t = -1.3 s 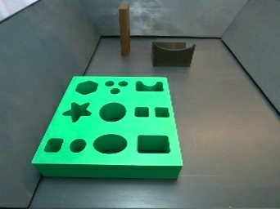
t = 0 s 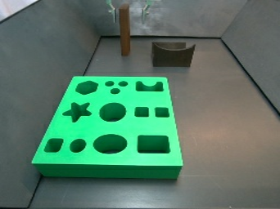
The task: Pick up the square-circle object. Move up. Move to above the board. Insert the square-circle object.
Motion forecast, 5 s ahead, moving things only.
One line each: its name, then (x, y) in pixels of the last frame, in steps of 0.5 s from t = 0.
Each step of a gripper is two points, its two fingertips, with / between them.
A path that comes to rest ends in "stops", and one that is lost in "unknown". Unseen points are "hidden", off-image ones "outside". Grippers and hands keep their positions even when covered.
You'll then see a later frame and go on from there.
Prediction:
brown square-circle peg: (125, 30) (126, 29) (127, 29) (129, 29) (128, 17) (130, 6) (132, 0) stops
gripper: (142, 23)/(118, 23) (137, 23)/(122, 23) (136, 22)/(124, 22) (135, 22)/(124, 22) (136, 10)/(124, 10) outside outside outside outside outside outside

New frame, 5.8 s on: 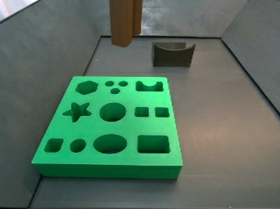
brown square-circle peg: (125, 0) (121, 14) (117, 27) (108, 41) (82, 54) (57, 67) (41, 79) (41, 91) (42, 98) (43, 103) (44, 108)
gripper: outside outside (127, 28)/(115, 20) (121, 39)/(118, 29) (106, 44)/(109, 33) (51, 75)/(60, 58) (41, 86)/(50, 69) (40, 98)/(49, 80) (42, 107)/(52, 88) (38, 109)/(50, 91) (40, 113)/(53, 94)

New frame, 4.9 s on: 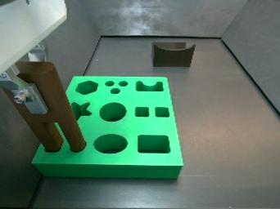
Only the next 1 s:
brown square-circle peg: (44, 106) (45, 116) (60, 125)
gripper: (41, 112)/(53, 93) (41, 125)/(53, 105) (57, 136)/(67, 116)

